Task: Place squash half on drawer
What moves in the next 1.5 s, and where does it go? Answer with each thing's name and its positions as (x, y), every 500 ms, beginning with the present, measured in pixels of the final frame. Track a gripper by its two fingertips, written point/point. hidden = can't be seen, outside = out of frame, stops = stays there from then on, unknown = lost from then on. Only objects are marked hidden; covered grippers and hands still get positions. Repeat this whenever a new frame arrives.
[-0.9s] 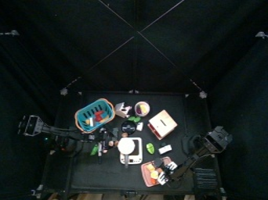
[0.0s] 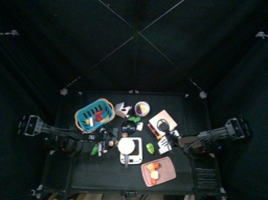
orange squash half: (160, 137) (163, 128) (164, 122) (164, 122)
right gripper: (159, 140)/(163, 136) (161, 130)/(163, 125) (162, 124)/(163, 119) (162, 124)/(163, 119)

